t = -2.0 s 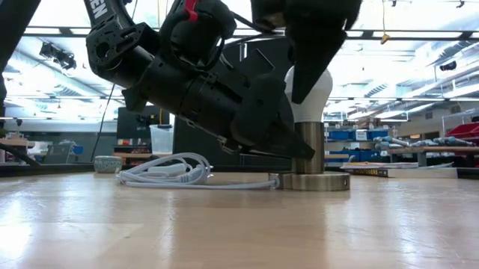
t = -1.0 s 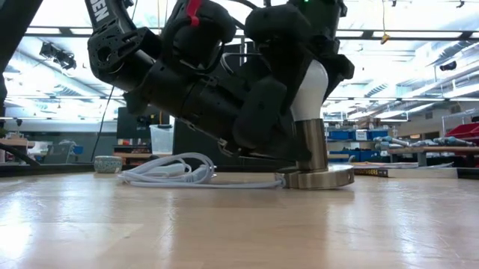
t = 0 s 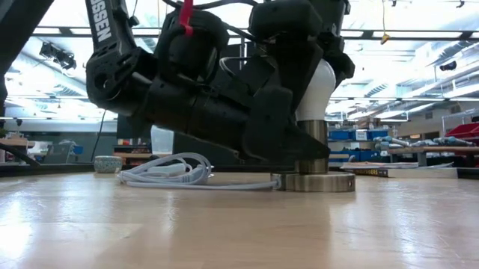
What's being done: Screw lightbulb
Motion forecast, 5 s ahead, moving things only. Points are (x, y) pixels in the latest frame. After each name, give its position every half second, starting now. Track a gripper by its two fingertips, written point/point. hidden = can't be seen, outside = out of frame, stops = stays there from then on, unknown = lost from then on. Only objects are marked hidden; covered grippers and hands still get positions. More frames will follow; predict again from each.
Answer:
robot's right gripper: (288, 114)/(308, 121) (293, 113)/(313, 120) (298, 114)/(315, 120) (317, 114)/(307, 118) (335, 117)/(290, 114) (336, 118)/(288, 114) (349, 83)/(299, 96) (292, 85)/(308, 100) (294, 116)/(325, 120) (292, 119)/(321, 122) (306, 119)/(314, 122)

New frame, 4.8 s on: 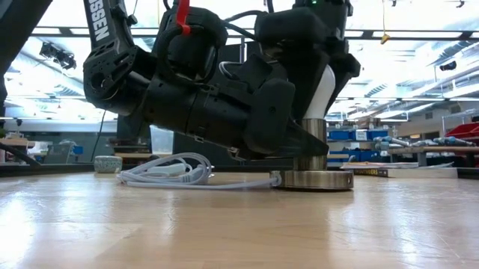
robot's left gripper: (311, 157)/(325, 155) (311, 157)/(325, 156) (311, 159)/(324, 158) (310, 160)/(323, 159) (309, 160)/(323, 159) (310, 160)/(323, 158) (310, 161)/(324, 158) (308, 163)/(322, 161) (307, 163)/(321, 161) (302, 168)/(316, 168) (303, 169)/(316, 170)
robot's right gripper: (299, 119)/(318, 122) (327, 117)/(303, 122) (329, 119)/(293, 120) (297, 85)/(301, 104) (283, 97)/(318, 108) (283, 93)/(314, 95) (274, 97)/(310, 101) (287, 100)/(320, 107) (279, 100)/(308, 106) (278, 116)/(303, 119) (272, 105)/(298, 111)

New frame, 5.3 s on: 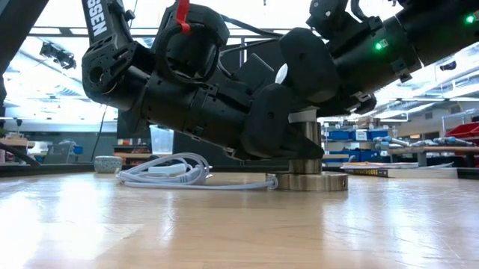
white light bulb: (300, 95) (302, 93) (316, 91) (309, 92) (308, 91) (309, 81) (311, 70) (312, 76) (314, 83) (313, 89) (302, 97)
brass lamp base with socket: (306, 162) (309, 162) (314, 161) (311, 161) (314, 162) (319, 162) (324, 162) (322, 162) (321, 162) (317, 162) (305, 162)
robot's left gripper: (303, 169)/(316, 170) (304, 169)/(317, 170) (308, 168)/(321, 168) (307, 169)/(320, 169) (311, 168)/(323, 169) (325, 171)/(331, 174) (331, 173)/(331, 175) (330, 174)/(333, 173) (328, 175)/(333, 173) (316, 172)/(327, 171) (302, 167)/(316, 165)
robot's right gripper: (263, 111)/(288, 115) (267, 96)/(288, 100) (289, 89)/(307, 100) (286, 95)/(303, 105) (291, 104)/(303, 109) (303, 113)/(303, 115) (311, 111)/(288, 114) (339, 99)/(312, 105) (373, 98)/(345, 108) (360, 100)/(346, 115) (336, 92)/(333, 104)

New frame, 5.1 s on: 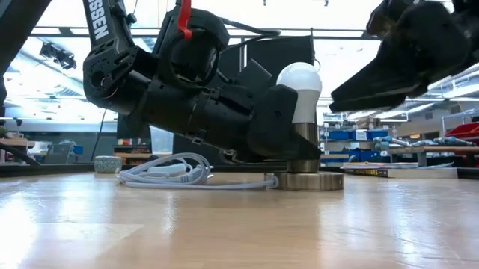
robot's right gripper: (332, 96)/(330, 107) (297, 111)/(304, 117) (322, 122)/(330, 114) (309, 116)/(310, 122) (303, 121)/(307, 122) (325, 132)/(325, 134) (303, 123)/(305, 124) (327, 126)/(332, 120) (312, 110)/(313, 118) (298, 112)/(299, 115) (320, 137)/(326, 130)

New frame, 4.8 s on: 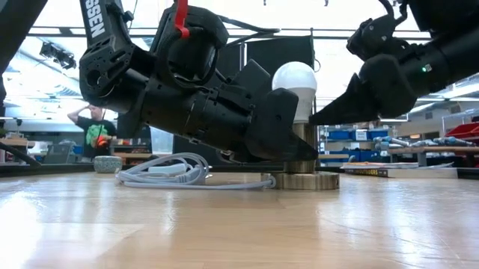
white light bulb: (296, 97) (297, 92) (299, 94) (299, 94) (299, 94) (298, 89) (297, 77) (308, 68) (336, 100) (354, 140) (353, 159)
robot's left gripper: (300, 165)/(315, 165) (301, 166)/(316, 166) (300, 166)/(315, 165) (300, 166)/(315, 165) (300, 165)/(315, 164) (300, 166)/(315, 165) (300, 166)/(315, 166) (303, 166)/(317, 167) (289, 149)/(310, 152) (267, 120)/(284, 119) (241, 118)/(251, 112)
robot's right gripper: (310, 130)/(314, 128) (329, 134)/(331, 133) (305, 100)/(306, 106) (324, 119)/(323, 120) (298, 106)/(301, 115) (272, 98)/(280, 103) (274, 98)/(277, 102) (282, 81)/(282, 86) (322, 107)/(326, 113) (348, 159)/(354, 164) (354, 182)/(360, 184)

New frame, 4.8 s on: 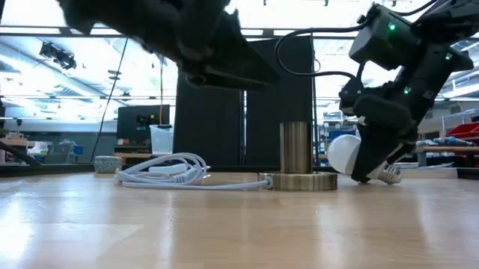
white light bulb: (360, 158) (343, 160) (339, 162) stops
robot's left gripper: (263, 95)/(277, 89) (199, 89)/(201, 71) (189, 32)/(191, 11) (180, 1)/outside (149, 29)/(134, 5) (139, 58)/(118, 39) (107, 84)/(68, 64) (105, 90)/(67, 72) (111, 52)/(80, 16) (85, 115)/(55, 91) (98, 62)/(66, 29)
robot's right gripper: (356, 183)/(363, 185) (352, 155)/(358, 161) (346, 130)/(354, 139) (350, 21)/(341, 52) outside outside/(395, 14) outside/(392, 5) outside/(391, 3) outside outside outside

